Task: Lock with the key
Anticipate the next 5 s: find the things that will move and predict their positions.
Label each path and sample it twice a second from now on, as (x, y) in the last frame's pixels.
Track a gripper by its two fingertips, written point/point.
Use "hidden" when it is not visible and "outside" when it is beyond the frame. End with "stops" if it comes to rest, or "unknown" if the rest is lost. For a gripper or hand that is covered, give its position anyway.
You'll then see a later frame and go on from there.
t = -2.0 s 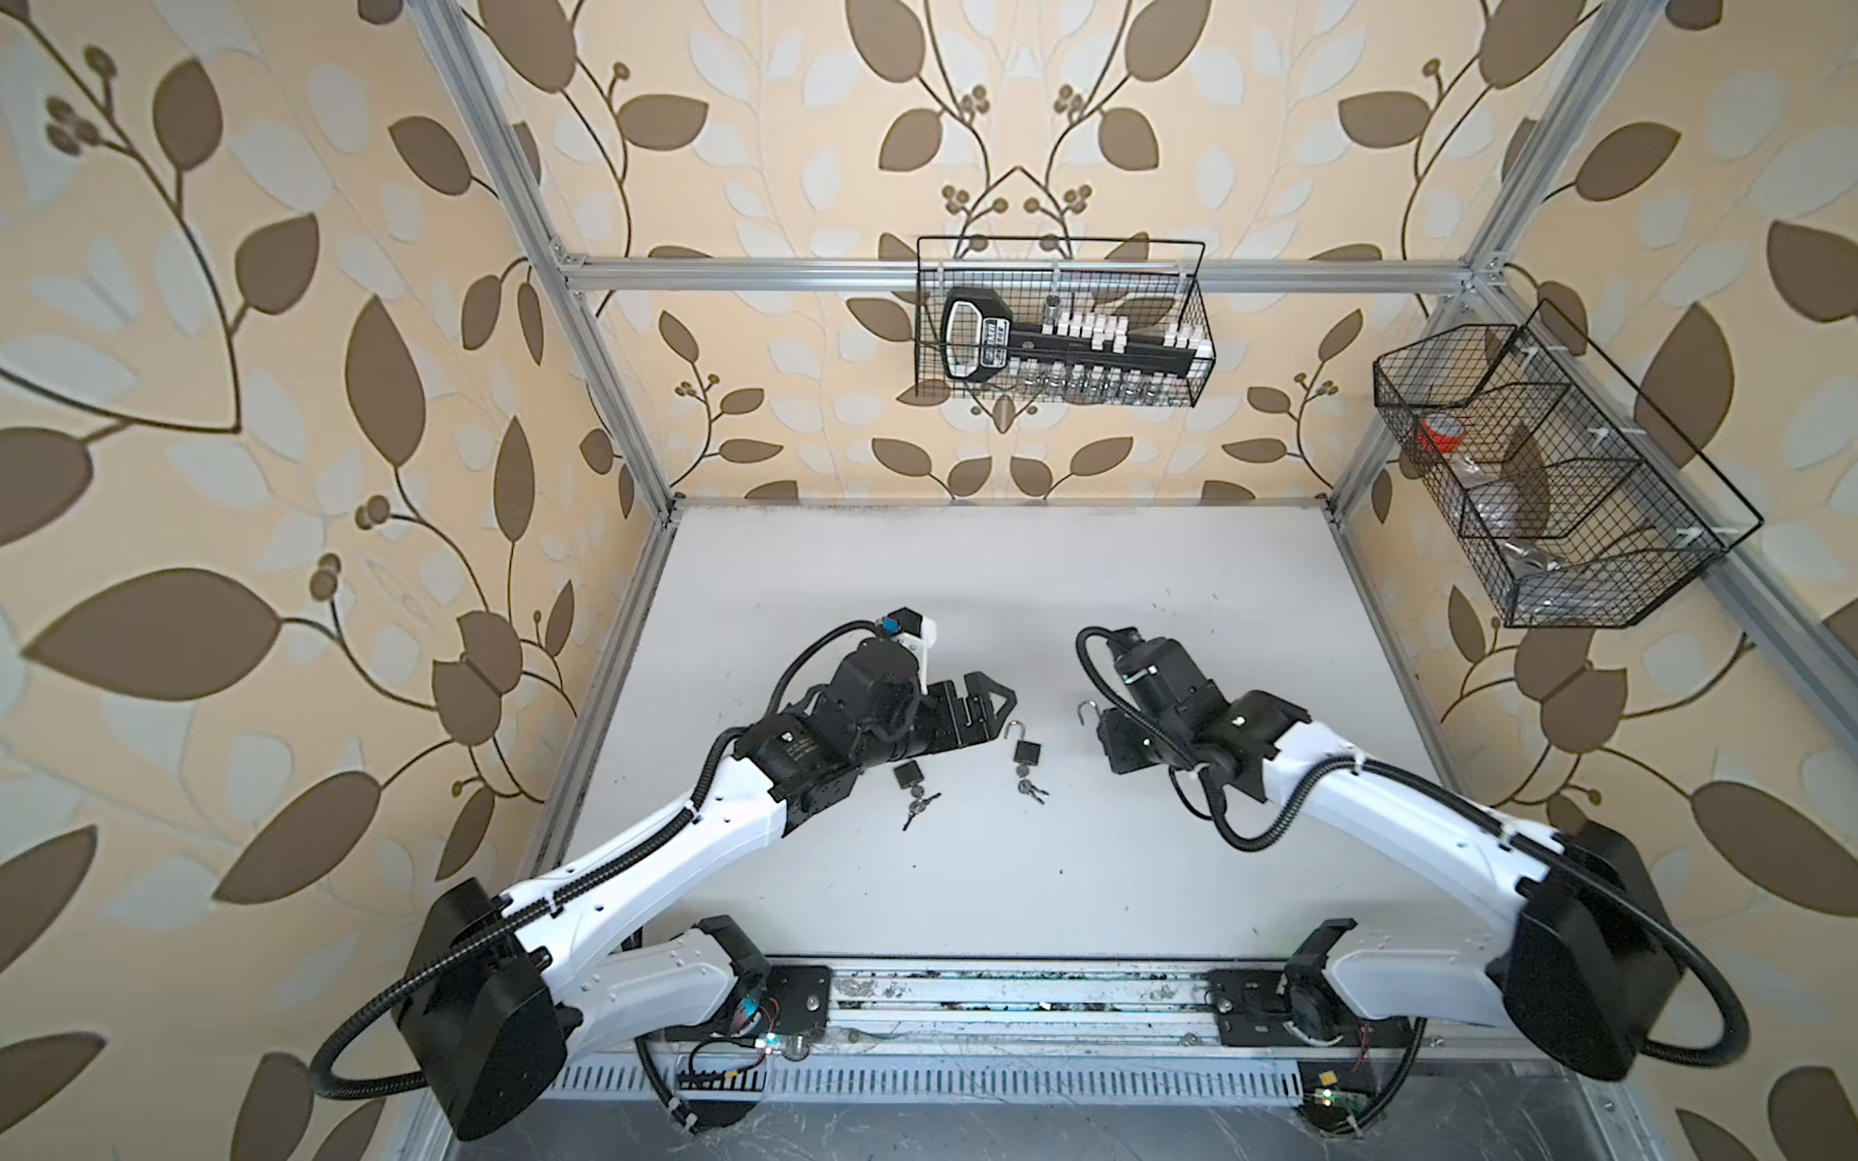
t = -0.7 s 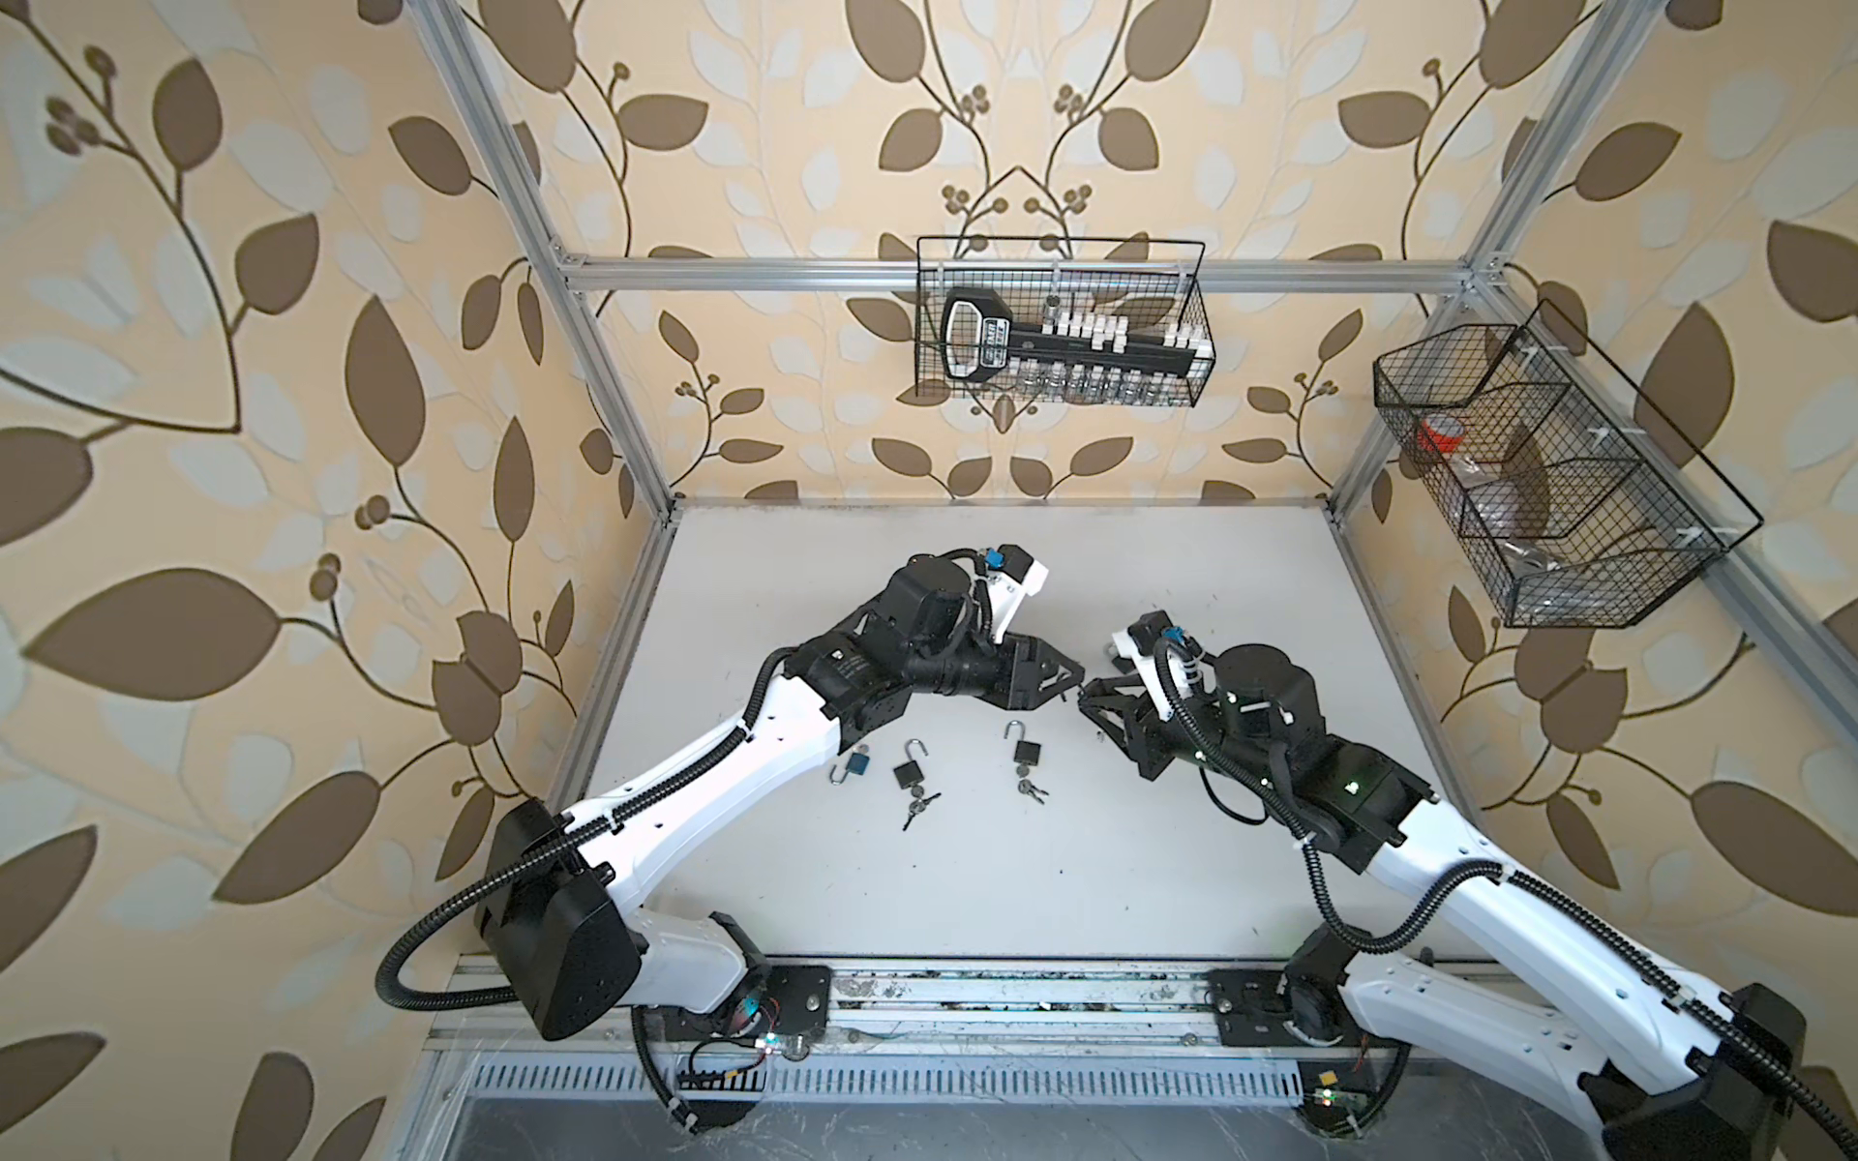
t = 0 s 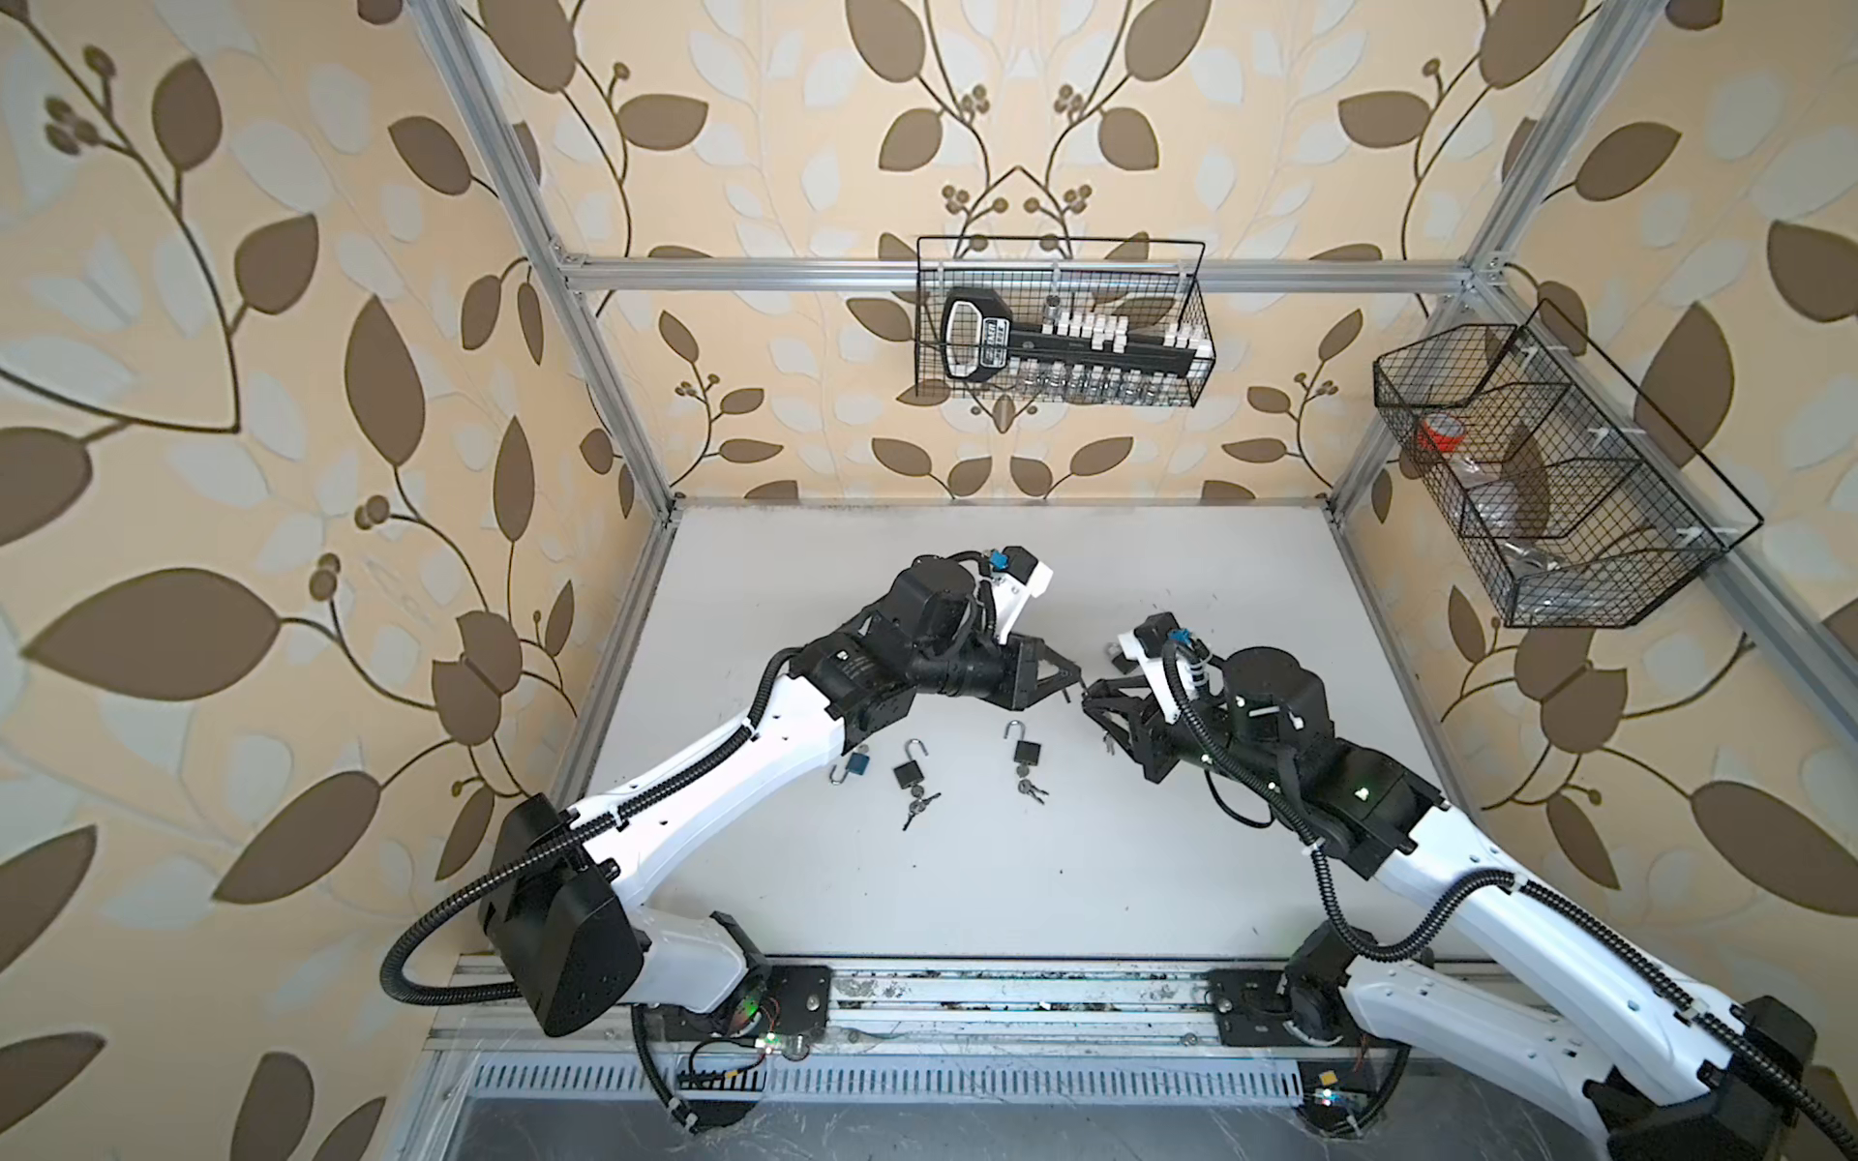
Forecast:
black padlock: (1092, 694) (1067, 665) (1049, 639) (1053, 630) (1057, 630) stops
silver keys on ring: (1112, 734) (1089, 699) (1073, 667) (1081, 662) (1083, 672) (1081, 668) (1080, 670) (1085, 686) stops
robot's left gripper: (1076, 674)/(1079, 675) (1054, 647)/(1057, 647) (1027, 617)/(1029, 616) (1029, 605)/(1031, 604) (1034, 607)/(1036, 607) (1034, 607)/(1036, 607) (1041, 600)/(1043, 600) (1049, 613)/(1050, 615) (1047, 618)/(1048, 620) (1053, 620)/(1054, 622) (1069, 623)/(1070, 626)
robot's right gripper: (1086, 704)/(1102, 690) (1096, 679)/(1153, 627) (1077, 678)/(1112, 612) (1063, 655)/(1079, 618) (1057, 641)/(1068, 618) (1057, 639)/(1064, 625) (1057, 637)/(1060, 629) (1070, 660)/(1069, 653) stops

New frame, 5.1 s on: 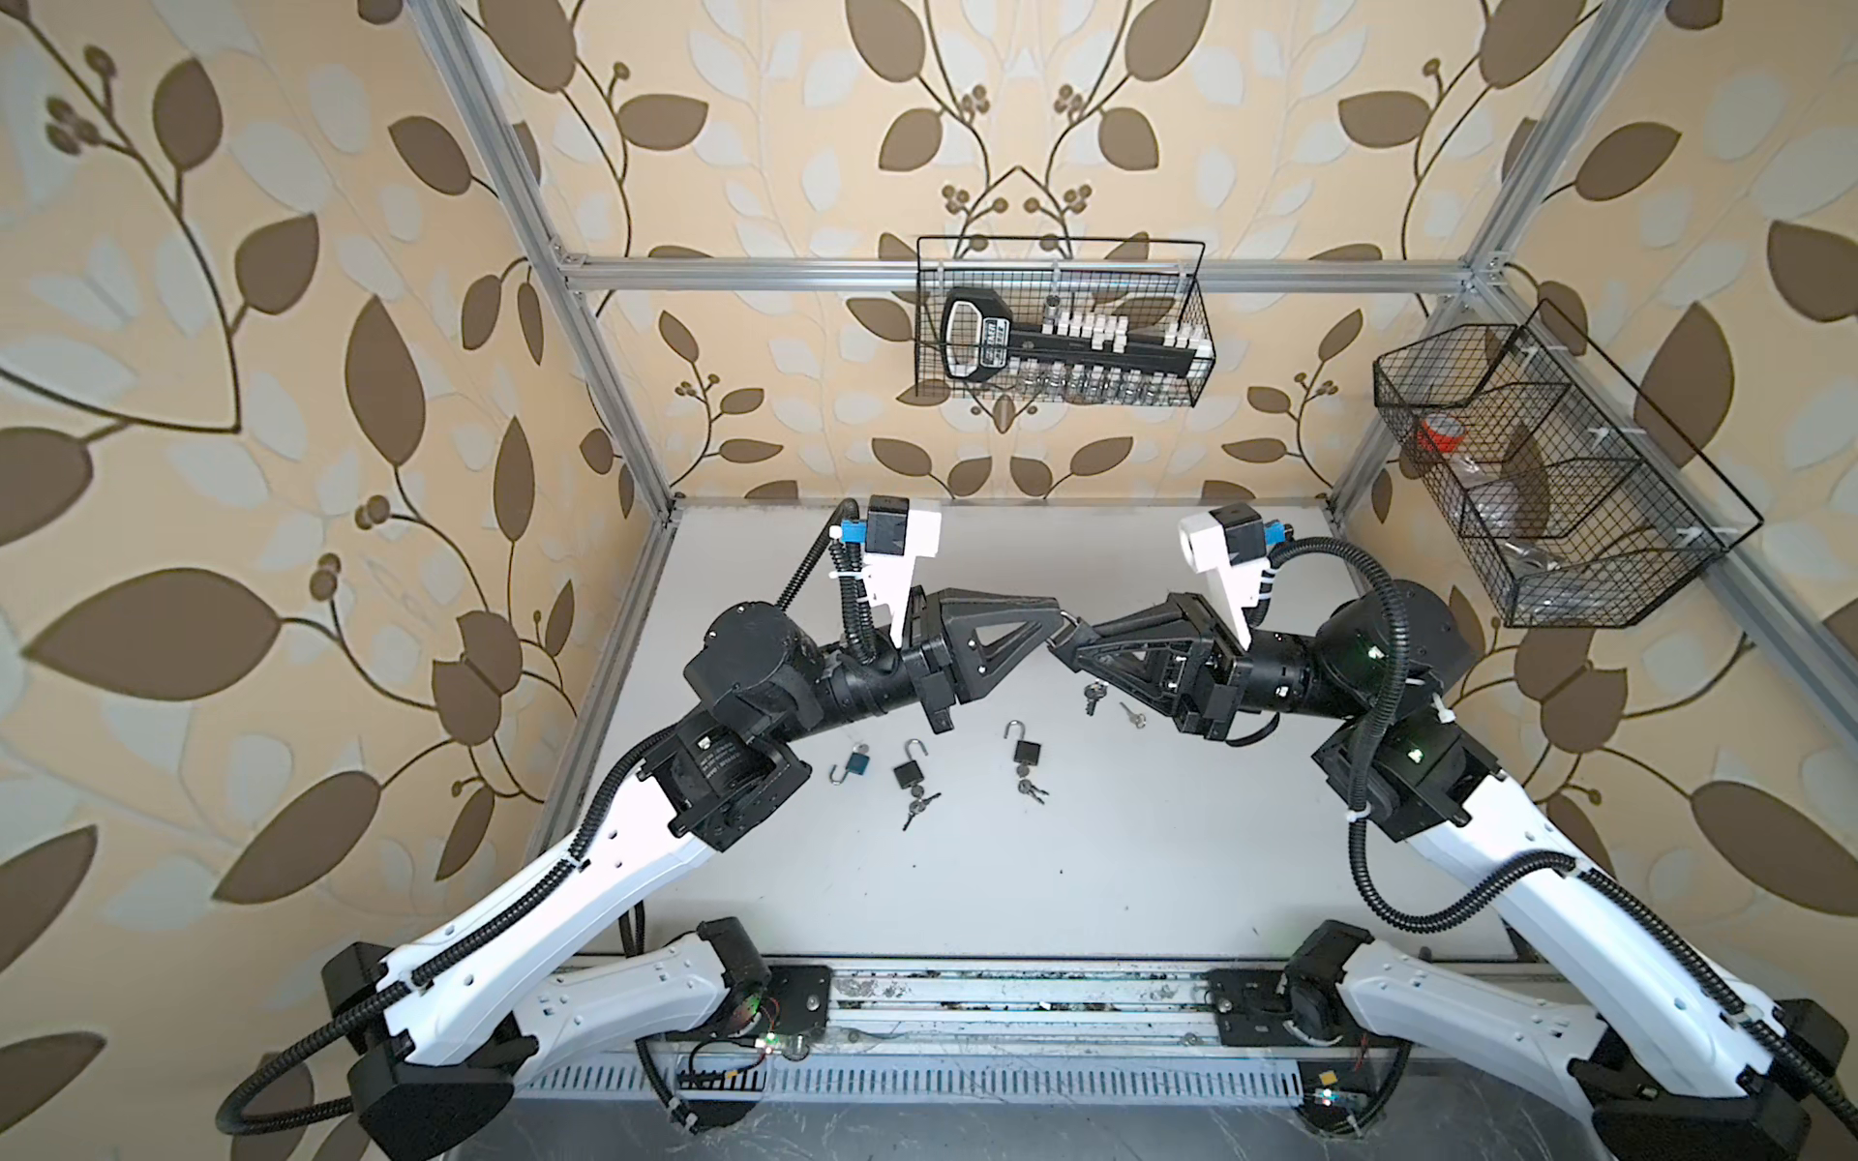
black padlock: (1068, 636) (1071, 689) (1048, 672) (1016, 641) (1005, 631) (1004, 630) (1004, 628) (1012, 631) (1017, 636) (1005, 644) (1007, 696)
silver keys on ring: (1095, 688) (1095, 731) (1071, 707) (1040, 671) (1031, 660) (1031, 659) (1031, 657) (1041, 660) (1053, 687) (1081, 710) hidden
robot's left gripper: (1070, 622)/(1071, 625) (1059, 669)/(1061, 671) (1042, 649)/(1045, 651) (995, 616)/(999, 617) (991, 612)/(994, 612) (987, 611)/(990, 612) (988, 610)/(991, 611) (996, 610)/(999, 611) (1000, 614)/(1003, 615) (989, 622)/(992, 623) (1003, 674)/(1006, 674)
robot's right gripper: (1072, 650)/(1069, 642) (1082, 708)/(1078, 684) (1105, 700)/(1120, 645) (1075, 705)/(1101, 665) (1023, 685)/(1044, 643) (1018, 668)/(1028, 644) (1019, 660)/(1026, 644) (1027, 657)/(1031, 648) (1056, 692)/(1060, 683) (1075, 707)/(1081, 700) (1091, 743)/(1099, 741)

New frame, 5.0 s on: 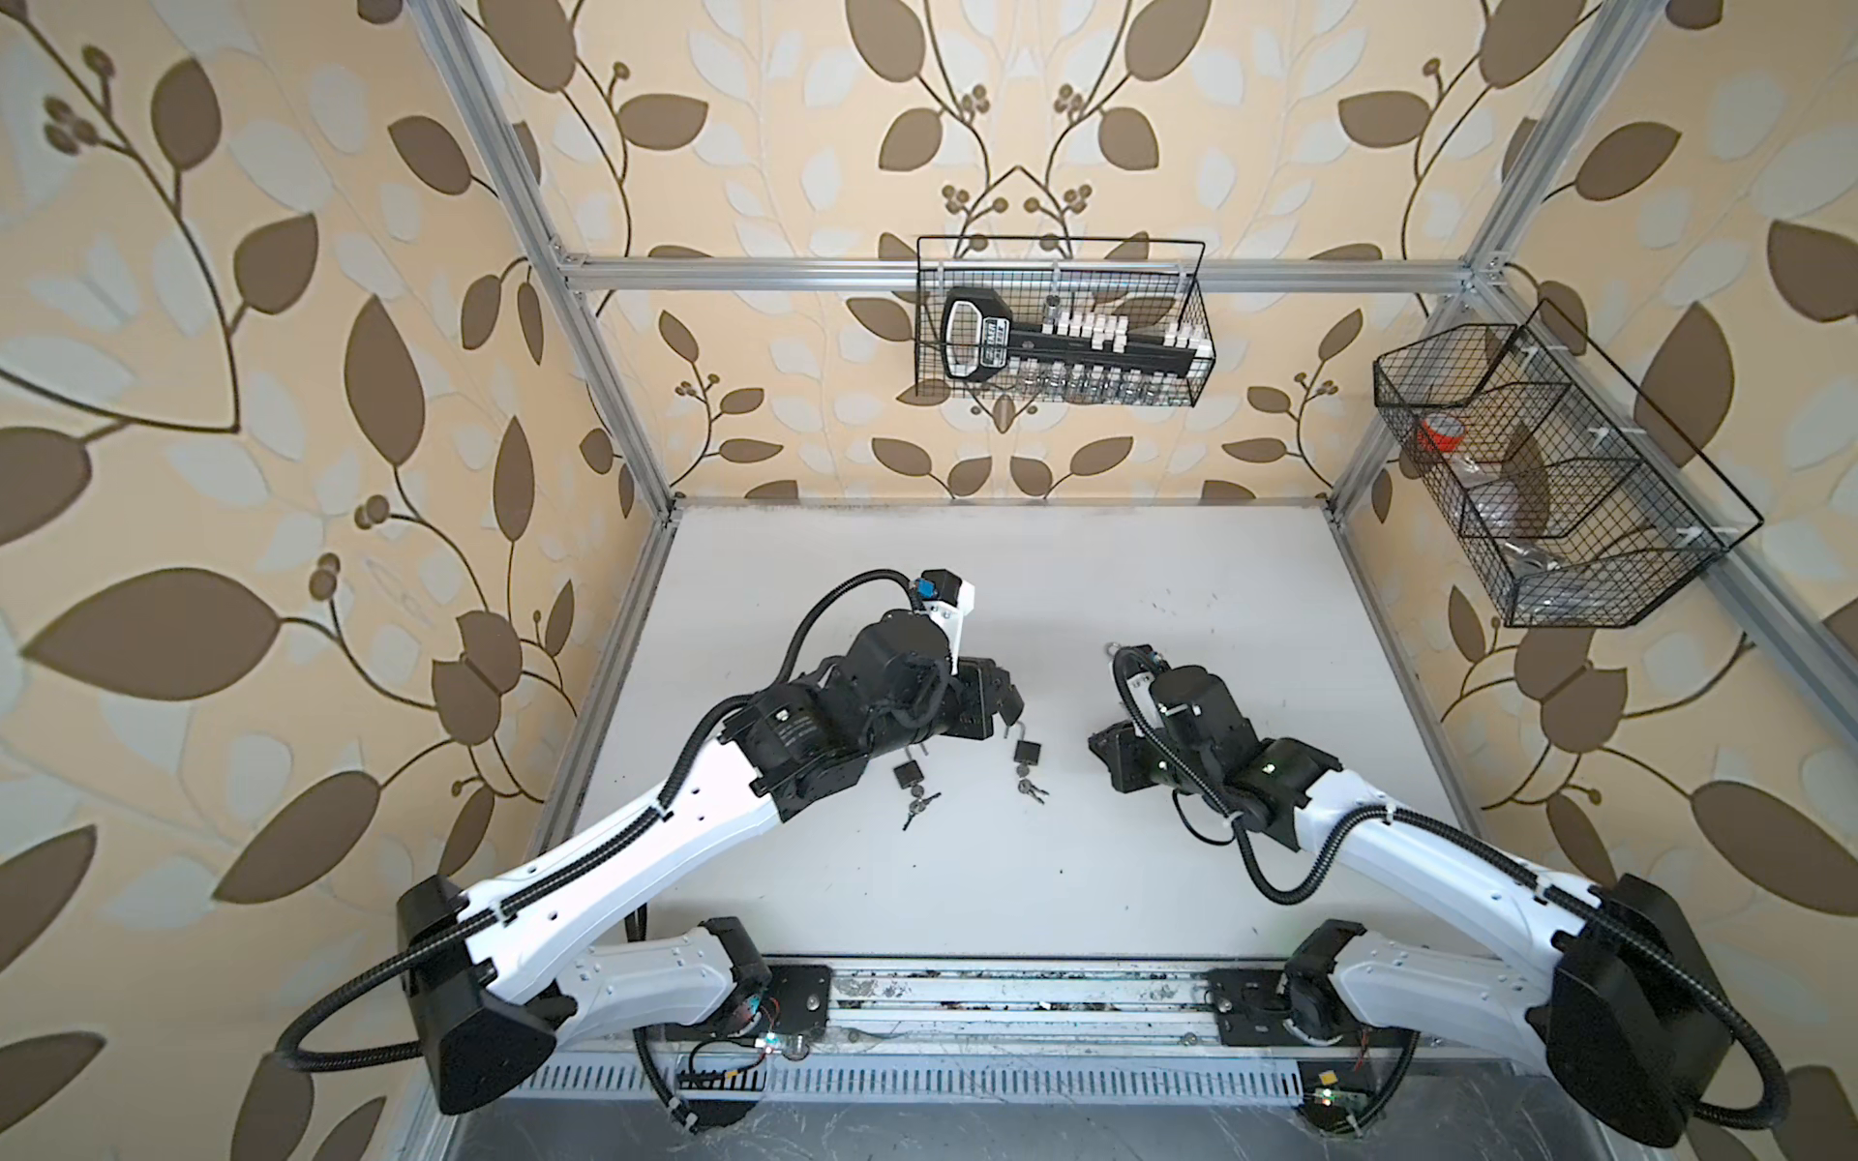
black padlock: (1007, 700) (981, 735) (958, 729) hidden hidden hidden (975, 697) (1021, 687) (1035, 688) stops
robot's left gripper: (1003, 679)/(1007, 679) (979, 707)/(983, 707) (948, 701)/(952, 700) (946, 704)/(950, 704) (950, 705)/(954, 704) (942, 712)/(946, 712) (957, 679)/(960, 679) (1017, 665)/(1020, 665) stops
robot's right gripper: (1093, 744)/(1101, 742) (1100, 732)/(1108, 732) (1090, 732)/(1098, 732) (1080, 721)/(1088, 721) (1078, 720)/(1086, 719) (1071, 710)/(1094, 708) (1086, 667)/(1117, 657) (1044, 722)/(1083, 673) (1025, 708)/(1063, 664) (1023, 702)/(1046, 672) (1024, 701)/(1040, 680)

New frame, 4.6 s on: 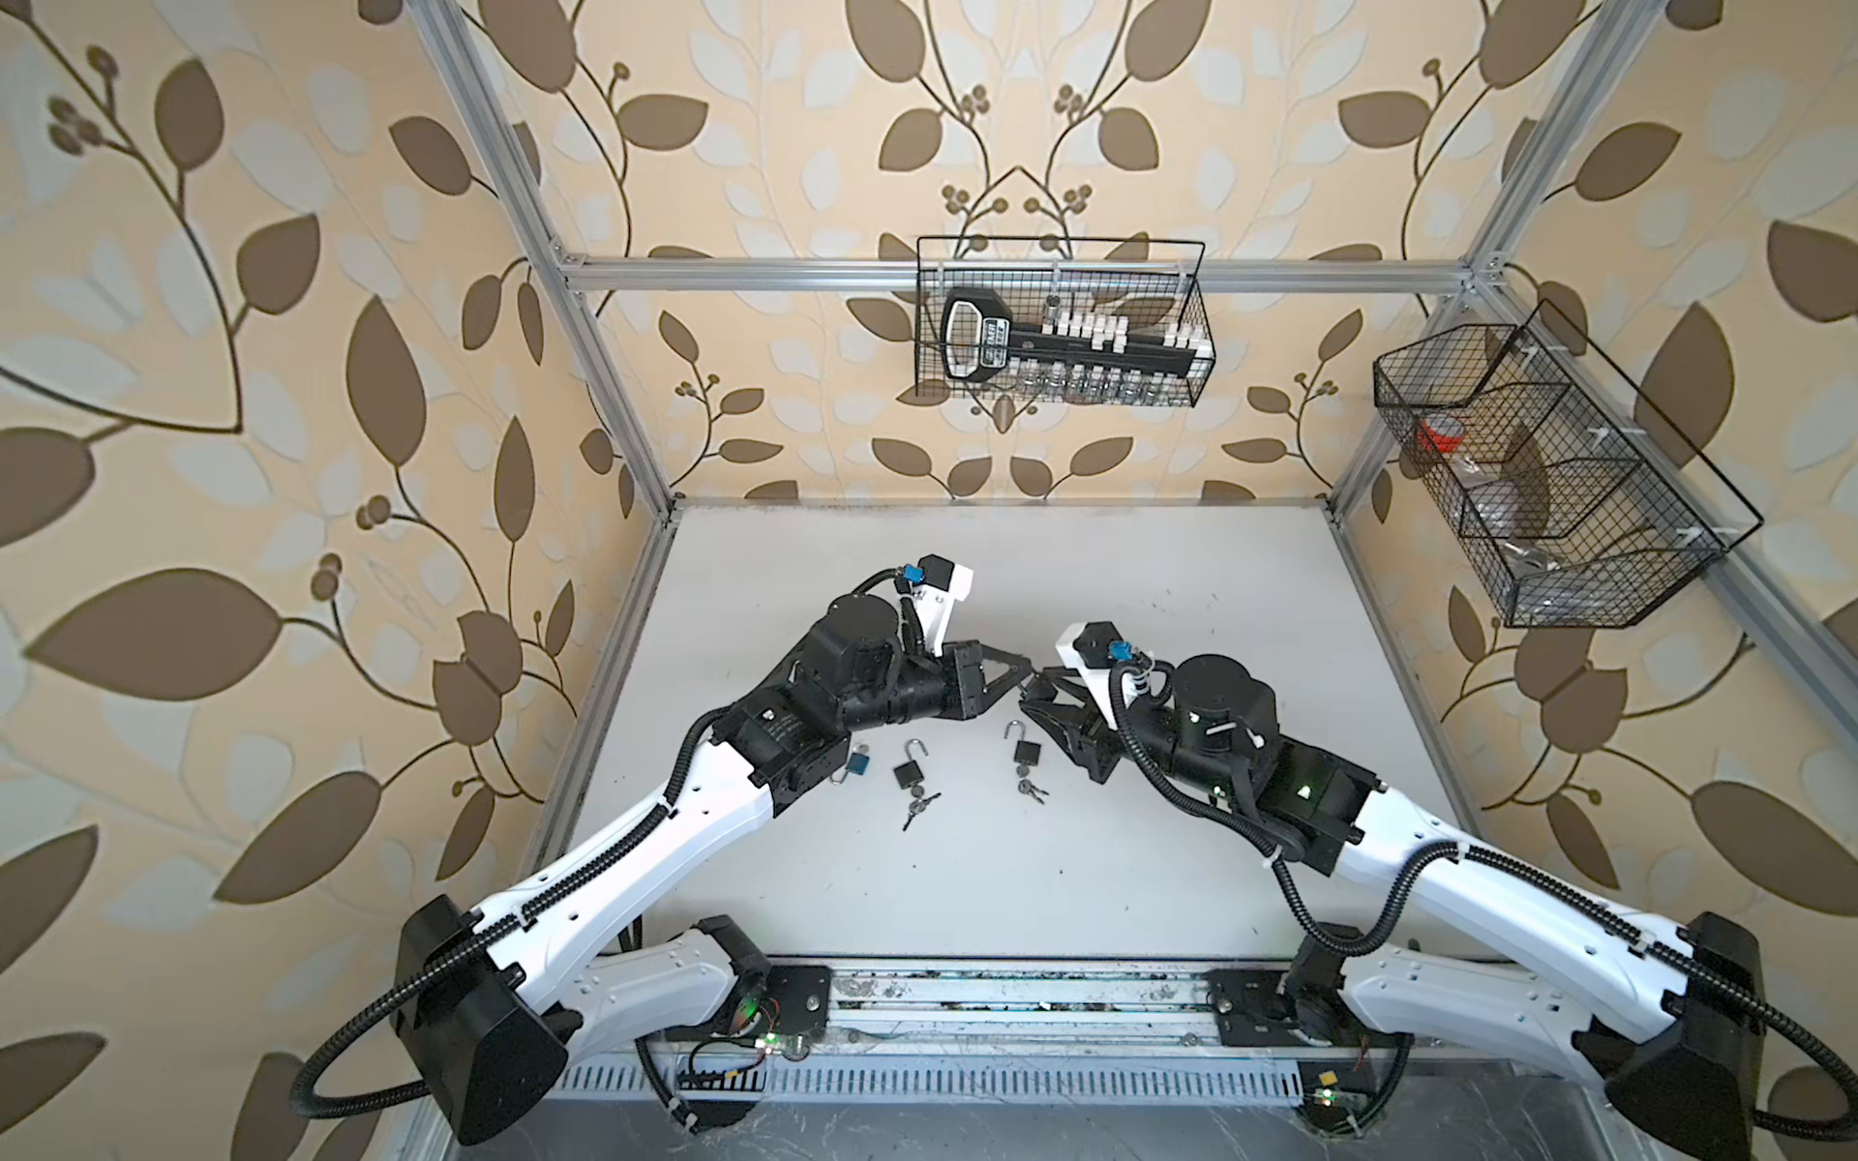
black padlock: (1036, 688) (1044, 688) (1063, 702) (1086, 720) (1080, 670) stops
robot's left gripper: (1027, 667)/(1030, 667) (1028, 667)/(1030, 667) (978, 636)/(1042, 647) (932, 687)/(1003, 694) (905, 675)/(975, 671) (884, 679)/(945, 657) (852, 680)/(906, 647) (854, 679)/(908, 646) (855, 680)/(909, 648) (850, 688)/(904, 654) (852, 701)/(921, 683)
robot's right gripper: (1023, 702)/(1044, 674) (1026, 701)/(1041, 681) (1077, 701)/(1095, 686) (1078, 736)/(1098, 723) (1075, 684)/(1094, 675) (1081, 669)/(1097, 659) (1077, 663)/(1094, 654) (1076, 671)/(1092, 662) (1073, 675)/(1089, 665) (1069, 677)/(1091, 664) (1032, 687)/(1061, 677)

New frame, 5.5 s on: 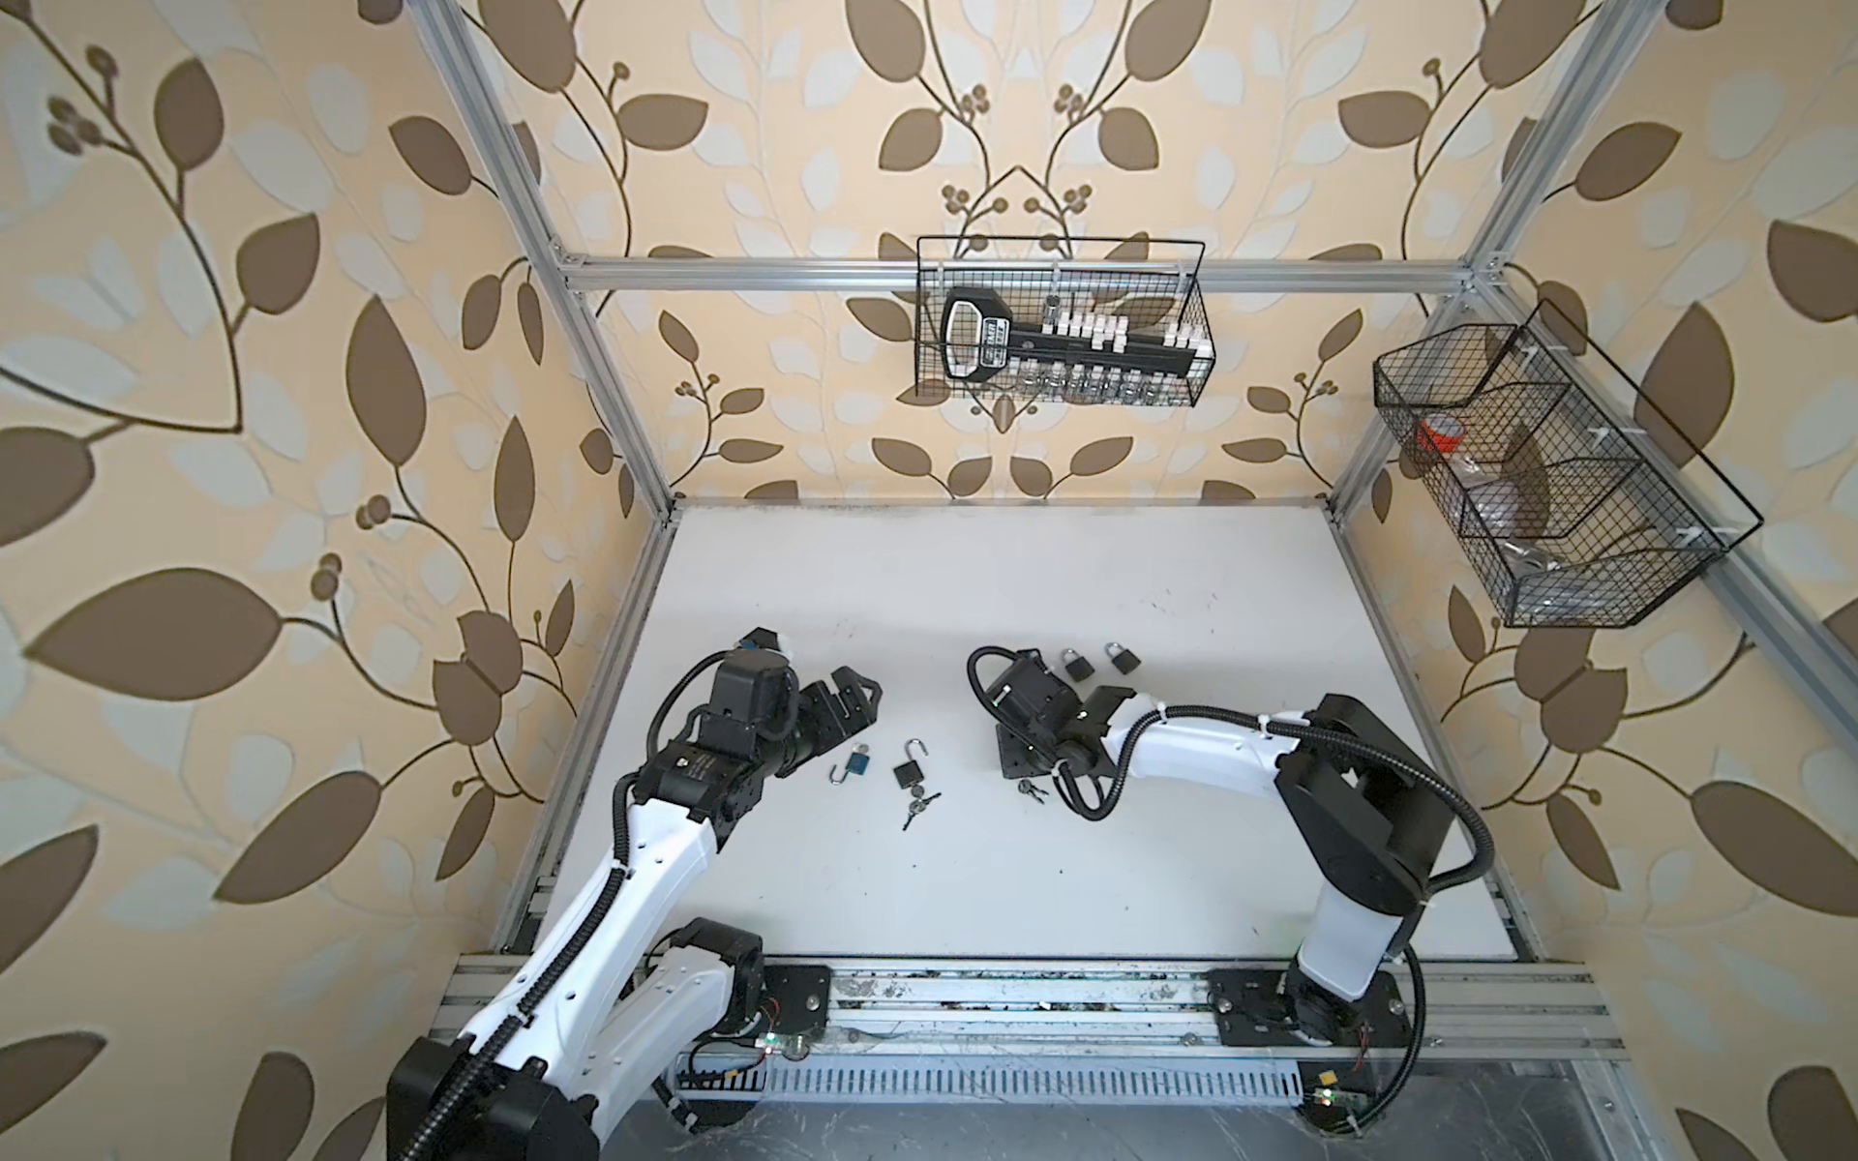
silver keys on ring: (1031, 784) (1031, 784) (1031, 784) hidden hidden hidden hidden (1068, 745) (1062, 740) (1058, 724) (1057, 712)
robot's left gripper: (822, 728)/(880, 691) (821, 726)/(877, 688) (822, 727)/(878, 689) (855, 685)/(906, 654) (932, 668)/(981, 655) (972, 664)/(1006, 655) (1010, 684)/(1031, 683) (1025, 693)/(1036, 693) (1031, 692)/(1033, 692) (1018, 669)/(1020, 669) (1018, 659)/(1021, 659)
robot's right gripper: (1006, 750)/(1043, 746) (1014, 754)/(1047, 750) (1020, 756)/(1041, 753) (1033, 724)/(1053, 721) (1048, 694)/(1066, 684) (1058, 723)/(1072, 704) (1050, 722)/(1063, 703) (1049, 722)/(1062, 704) (1051, 721)/(1065, 702) (1059, 718)/(1092, 670) (1028, 696)/(1045, 668)

